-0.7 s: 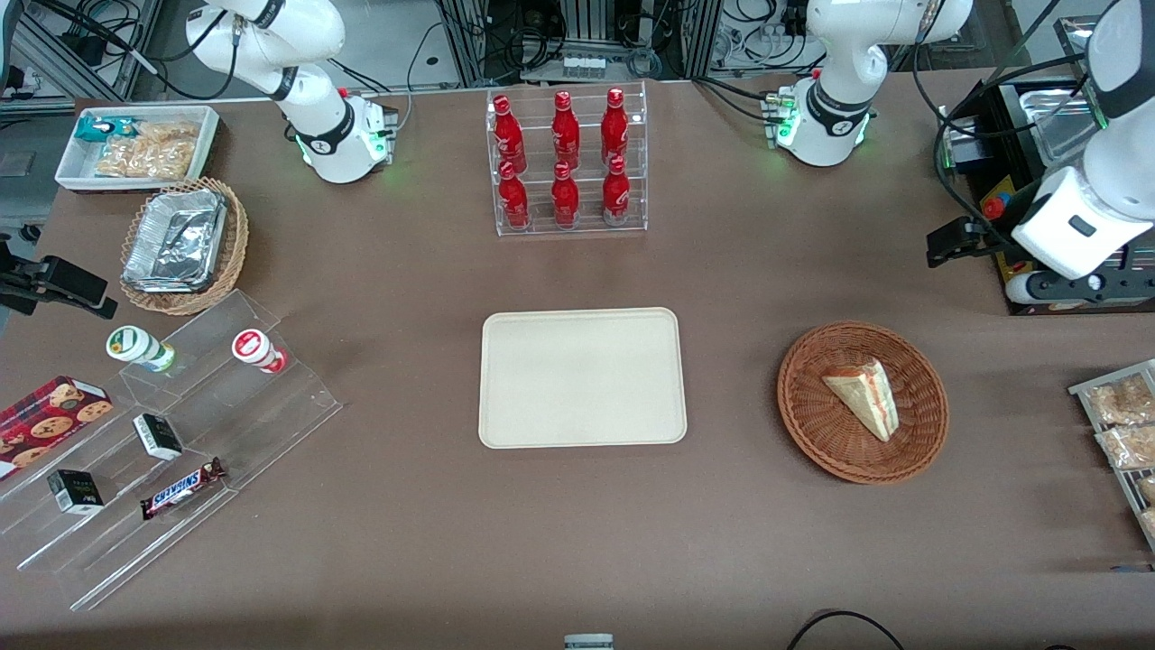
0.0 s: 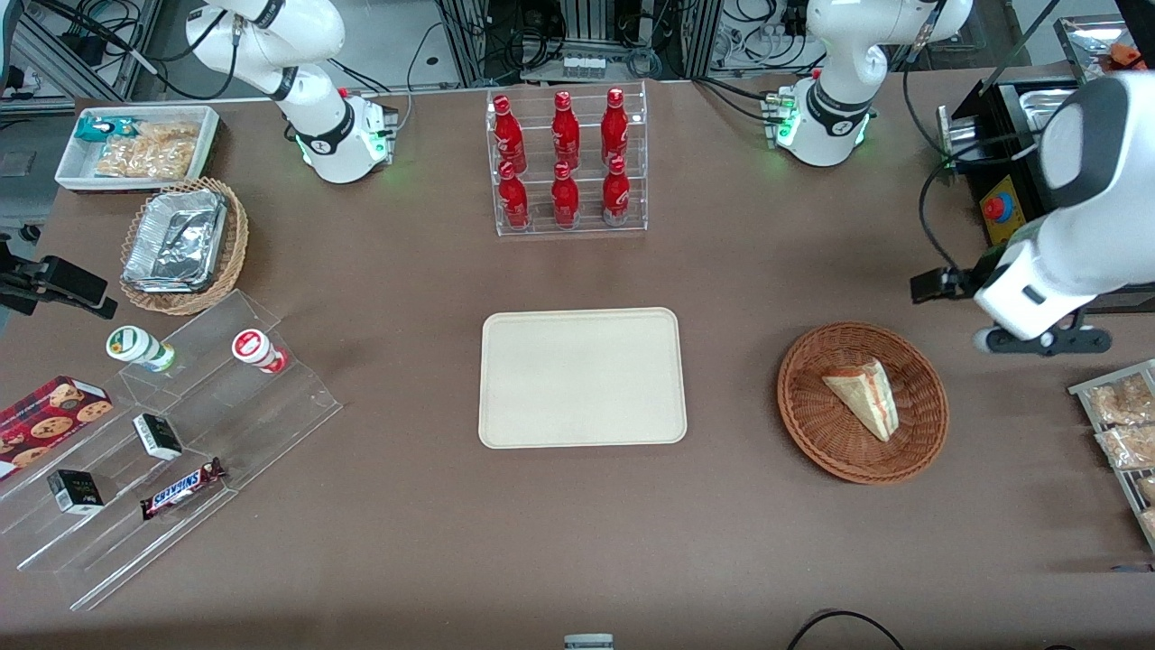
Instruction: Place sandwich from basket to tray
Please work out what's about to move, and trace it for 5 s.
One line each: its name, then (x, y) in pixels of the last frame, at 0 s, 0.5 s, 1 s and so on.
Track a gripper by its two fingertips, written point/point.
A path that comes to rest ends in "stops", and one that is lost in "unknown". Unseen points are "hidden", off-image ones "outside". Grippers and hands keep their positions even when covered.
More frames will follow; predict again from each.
triangular sandwich: (864, 397) (864, 397) (864, 397) (864, 397) (860, 401) (823, 398) (710, 408) (662, 396) (614, 384) (577, 375) (576, 374)
gripper: (917, 298)/(982, 297) (899, 344)/(954, 337) (860, 385)/(900, 359) (842, 400)/(874, 368) (852, 388)/(865, 378) (830, 361)/(839, 360) (697, 373)/(705, 373) (596, 364)/(604, 363) (581, 351)/(588, 350) (572, 352)/(584, 351) (552, 349)/(599, 345)

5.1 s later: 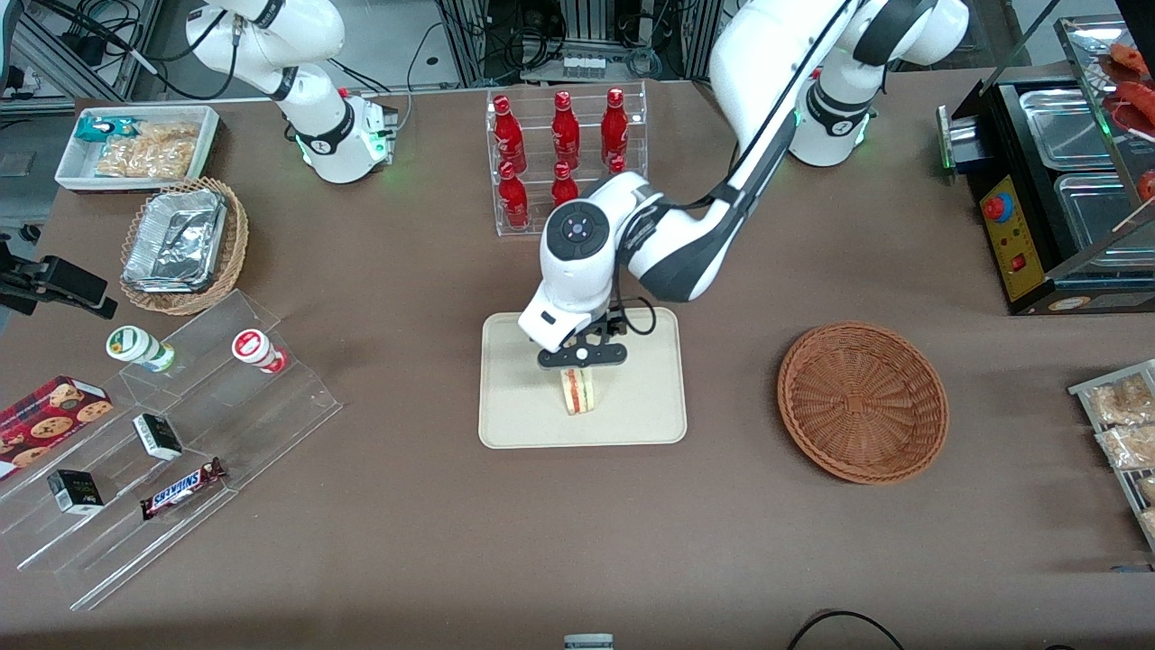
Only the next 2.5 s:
gripper: (555, 344)/(606, 339) (619, 336)/(676, 324) (738, 353)/(797, 336) (836, 311)/(900, 299) (926, 258)/(996, 252) unknown

